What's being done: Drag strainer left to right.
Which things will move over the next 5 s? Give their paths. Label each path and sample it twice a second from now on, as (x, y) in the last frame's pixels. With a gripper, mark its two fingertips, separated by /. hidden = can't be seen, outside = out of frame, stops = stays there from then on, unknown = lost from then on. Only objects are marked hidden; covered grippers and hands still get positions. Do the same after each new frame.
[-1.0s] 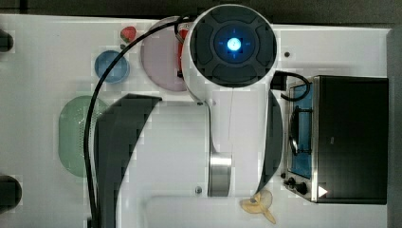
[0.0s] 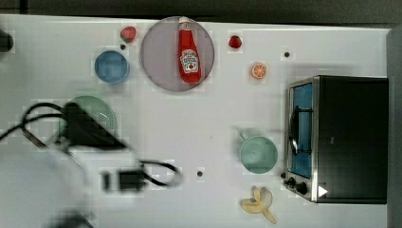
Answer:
green oval strainer: (87, 136) (87, 136) (87, 136) (88, 136) (84, 142) (91, 141) (115, 138) (142, 135) (170, 132) (193, 134) (208, 134)
robot gripper: (108, 186)/(108, 168) (75, 178)/(78, 162) (70, 165)/(79, 154) (81, 156)/(91, 152) (93, 150)/(104, 147) (103, 145)/(113, 143) (127, 142)/(138, 139) (154, 138)/(164, 135) (182, 134)/(192, 132) (206, 135)/(216, 132) (220, 135)/(230, 132)

